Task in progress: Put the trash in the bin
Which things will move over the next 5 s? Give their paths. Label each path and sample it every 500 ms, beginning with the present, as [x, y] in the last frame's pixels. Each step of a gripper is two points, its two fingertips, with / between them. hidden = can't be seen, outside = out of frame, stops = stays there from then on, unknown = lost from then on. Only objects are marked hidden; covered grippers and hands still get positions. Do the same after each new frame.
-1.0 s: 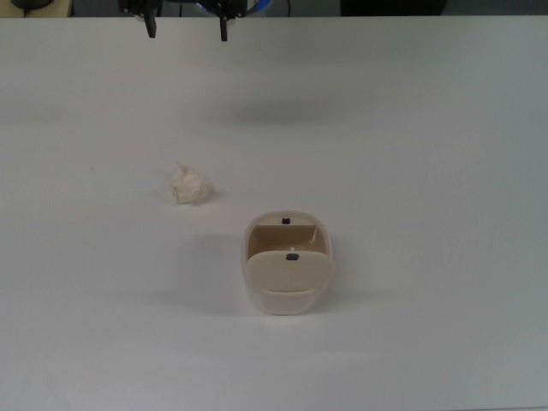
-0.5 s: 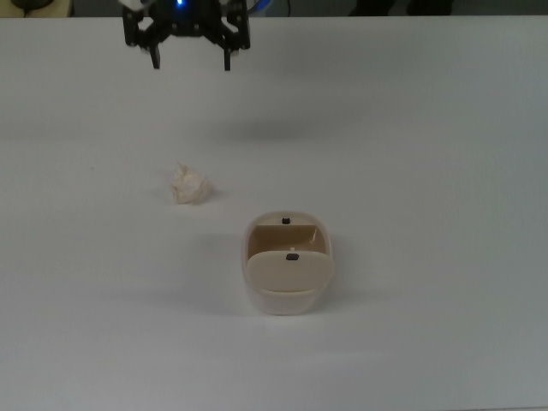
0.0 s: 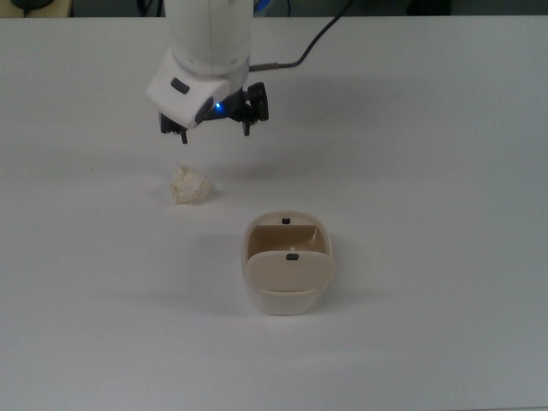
crumpled white paper: [190, 186] [190, 186] [190, 186] [190, 186] [190, 186] [190, 186] hidden [211, 164] [245, 183] [277, 212] hidden
gripper: [188, 139]/[245, 132] [201, 180]/[248, 173] [199, 198]/[223, 195] [179, 197]/[200, 195] [159, 185]/[204, 183] [170, 190]/[203, 188] [185, 195]/[190, 194] [182, 186]/[184, 186] [220, 187]/[221, 187] [258, 233]/[264, 232] [244, 239]/[286, 233]

